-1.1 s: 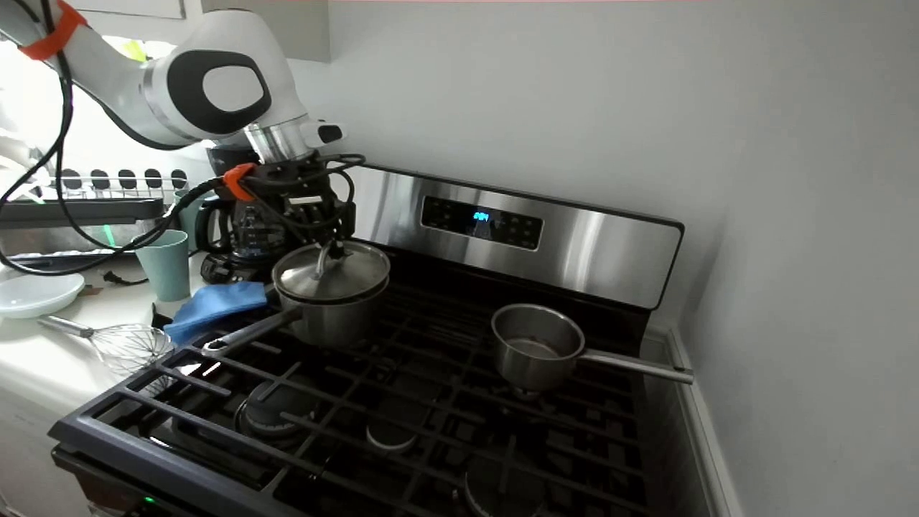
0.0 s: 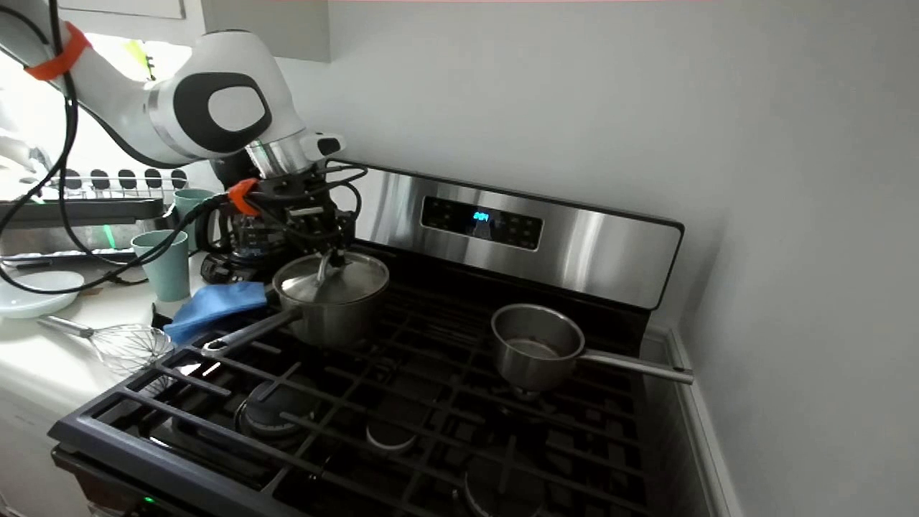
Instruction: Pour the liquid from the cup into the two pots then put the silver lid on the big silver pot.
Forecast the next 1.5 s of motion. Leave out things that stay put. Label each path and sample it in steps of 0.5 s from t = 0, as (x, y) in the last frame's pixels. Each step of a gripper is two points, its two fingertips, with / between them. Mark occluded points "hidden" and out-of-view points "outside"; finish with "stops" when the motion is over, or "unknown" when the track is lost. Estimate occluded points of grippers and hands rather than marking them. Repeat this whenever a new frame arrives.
gripper: (342, 266)/(338, 267) (343, 269)/(339, 269) (354, 266)/(335, 268) (362, 241)/(323, 238)

